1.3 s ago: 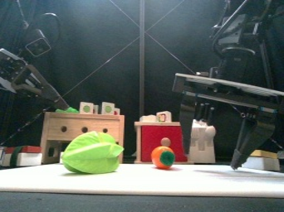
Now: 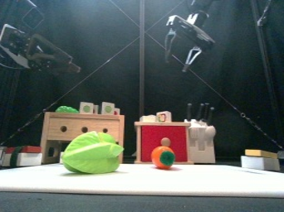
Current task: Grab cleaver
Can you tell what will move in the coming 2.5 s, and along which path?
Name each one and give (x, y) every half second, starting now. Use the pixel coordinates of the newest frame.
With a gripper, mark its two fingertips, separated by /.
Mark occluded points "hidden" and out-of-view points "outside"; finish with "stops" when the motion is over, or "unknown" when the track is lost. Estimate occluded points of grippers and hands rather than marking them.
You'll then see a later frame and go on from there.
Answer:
toy cleaver with black handle: (190, 127) (190, 127) (192, 128) (193, 126) (195, 117) (198, 105)
left gripper: (80, 69)/(78, 72) (74, 73)/(72, 76) (73, 74)/(71, 77) (72, 75)/(71, 78) stops
right gripper: (167, 62)/(184, 71) (179, 104)/(196, 108) (186, 111)/(196, 113) (191, 114)/(196, 116) (191, 104)/(195, 105) (196, 89)/(200, 89)

